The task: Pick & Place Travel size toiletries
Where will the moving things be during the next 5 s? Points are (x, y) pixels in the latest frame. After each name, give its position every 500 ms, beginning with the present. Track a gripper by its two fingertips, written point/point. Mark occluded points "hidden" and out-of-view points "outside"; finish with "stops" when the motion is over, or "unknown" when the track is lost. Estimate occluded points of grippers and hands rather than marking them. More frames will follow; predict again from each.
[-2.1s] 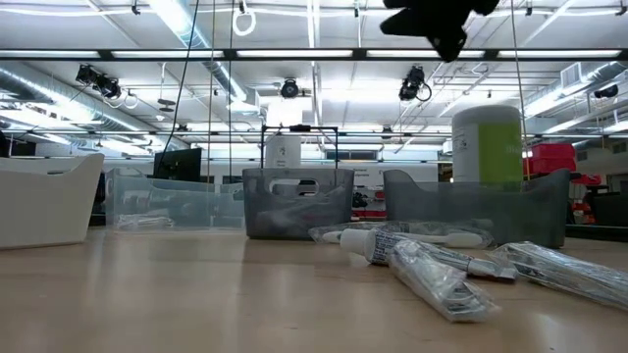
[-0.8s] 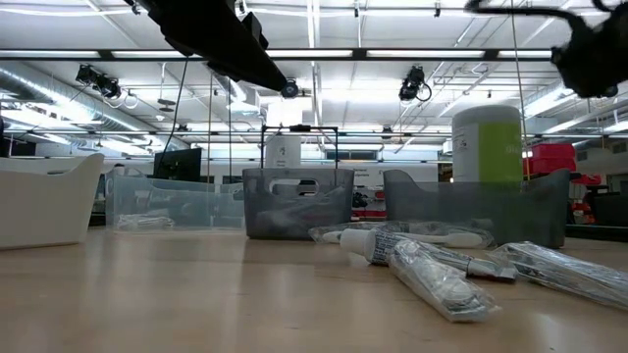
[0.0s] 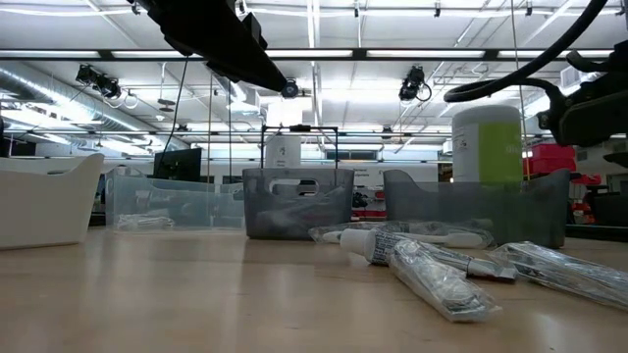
small white toiletry tube: hidden hidden (510, 140) (482, 181) (453, 222) (448, 226) stops
robot's left gripper: (283, 85)/(274, 76) (283, 86)/(275, 77) (287, 81)/(279, 72) (289, 79)/(282, 68) (298, 65)/(292, 53) (298, 66)/(293, 52) (300, 69)/(297, 56) (299, 69)/(297, 56) (300, 69)/(296, 56) (303, 4)/outside (408, 61)/(395, 40)
robot's right gripper: outside outside (457, 121)/(462, 124) (434, 155)/(437, 152) (444, 189)/(454, 185) (428, 161)/(441, 169) (494, 122)/(514, 145) (474, 102)/(487, 127) (484, 123)/(495, 159) (428, 124)/(430, 150) (450, 56)/(448, 79)

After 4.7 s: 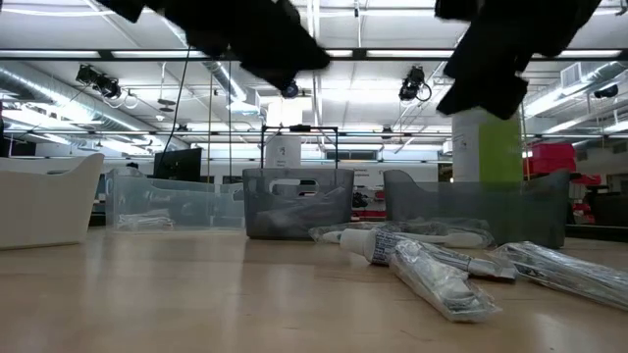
clear-wrapped toiletry packet: (440, 280) (440, 280) (443, 281) (368, 252) (280, 219) (218, 209) (163, 205) (159, 222) stops
robot's left gripper: (327, 58)/(309, 40) (418, 127)/(380, 110) (442, 275)/(381, 305) (375, 301)/(363, 307) (246, 182)/(236, 183) (206, 112)/(204, 114) (167, 189)/(170, 193) (196, 184)/(199, 185) (268, 110)/(268, 103) (332, 77)/(330, 64) (381, 161)/(379, 159)
robot's right gripper: (445, 82)/(438, 114) (454, 53)/(452, 77) (454, 58)/(451, 81) (455, 57)/(452, 81) (455, 57)/(452, 81) (459, 52)/(457, 80) (460, 49)/(459, 78) (460, 49)/(458, 78) (453, 37)/(452, 68) (441, 14)/(439, 50) (434, 19)/(434, 51)

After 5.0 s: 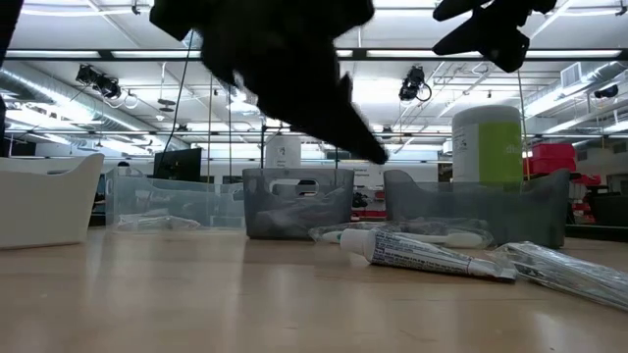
wrapped green and white toothbrush: (401, 235) (401, 235) (401, 235) (401, 235) (401, 235) (401, 235) (416, 236) (431, 236) (442, 237) (453, 238) (421, 185)
robot's left gripper: (381, 161)/(379, 159) (363, 203)/(365, 209) (353, 207)/(357, 212) (352, 214)/(353, 218) (358, 162)/(367, 156) (343, 190)/(354, 190) (333, 239)/(355, 241) (346, 236)/(366, 240) (377, 205)/(399, 208) (368, 250)/(385, 257) (355, 212)/(356, 212)

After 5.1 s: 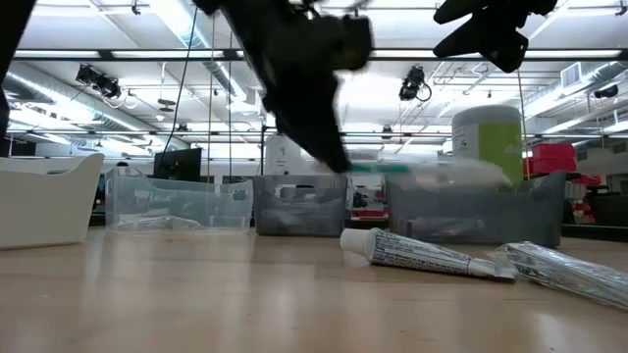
wrapped green and white toothbrush: (412, 172) (303, 127) (301, 157) (300, 187) (299, 217) stops
toothpaste tube with white cap: (425, 255) (425, 255) (425, 255) (425, 255) (425, 255) (425, 255) (425, 255) (425, 255) (425, 256) (425, 253) (425, 119)
clear-wrapped toiletry packet: (567, 275) (567, 275) (567, 275) (567, 275) (567, 275) (567, 275) (567, 275) (567, 275) (567, 275) (570, 274) (609, 285)
robot's left gripper: (340, 175)/(342, 174) (272, 124)/(275, 125) (289, 156)/(294, 155) (282, 171)/(293, 169) (302, 151)/(310, 146) (253, 83)/(258, 83) (242, 93)/(246, 92) (275, 64)/(278, 59) (286, 91)/(288, 82) (282, 98)/(284, 90) (281, 101)/(284, 94)
robot's right gripper: (436, 22)/(435, 53) (439, 25)/(438, 56) (440, 28)/(439, 59) (440, 28)/(439, 59) (444, 28)/(444, 61) (412, 93)/(414, 116) outside (385, 151)/(385, 171) (375, 265)/(379, 262) (377, 270)/(379, 268) (381, 96)/(382, 105)

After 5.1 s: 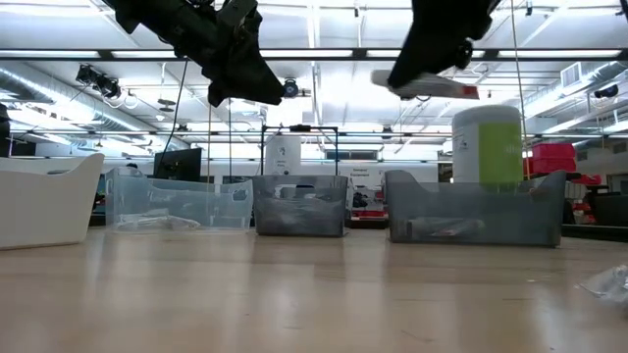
toothpaste tube with white cap: (425, 85) (464, 174) (481, 202) (498, 230) stops
clear-wrapped toiletry packet: (618, 287) (618, 287) (618, 287) (618, 287) (618, 287) (612, 283) (485, 210) (365, 149) (374, 172) (371, 164) (365, 151)
robot's left gripper: (280, 101)/(284, 94) (281, 100)/(285, 93) (280, 101)/(284, 94) (280, 101)/(284, 93) (280, 99)/(285, 91) (285, 91)/(290, 82) (284, 43)/(282, 27) (288, 37)/(284, 22) (329, 146)/(329, 143) (346, 156)/(350, 158) (347, 156)/(350, 156)
robot's right gripper: (392, 86)/(394, 92) (440, 153)/(444, 148) (423, 154)/(427, 153) (497, 48)/(447, 82) outside/(549, 146) outside/(606, 291) (546, 261)/(521, 257) (338, 128)/(338, 126) (383, 178)/(381, 176) (379, 176)/(378, 175) (351, 150)/(350, 150)

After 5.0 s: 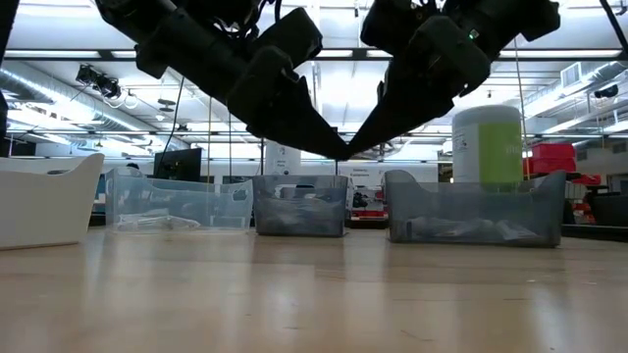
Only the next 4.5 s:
clear-wrapped toiletry packet: (365, 151) (345, 168) (324, 186) (288, 184) (247, 141) (204, 128) (179, 195) (183, 216) stops
robot's left gripper: (347, 156)/(350, 156) (348, 156)/(350, 155) (317, 197)/(318, 197) (276, 200)/(276, 202) (240, 87)/(240, 86) (197, 128)/(199, 127) (178, 192)/(180, 193) (201, 185)/(206, 185) (228, 81)/(229, 79) (184, 37)/(184, 37)
robot's right gripper: (351, 150)/(350, 150) (352, 152)/(351, 152) (360, 159)/(358, 160) (364, 162)/(361, 163) (368, 167)/(366, 167) (366, 164)/(363, 165) (358, 156)/(356, 159) (358, 156)/(356, 158) (402, 22)/(393, 37) outside/(472, 4)

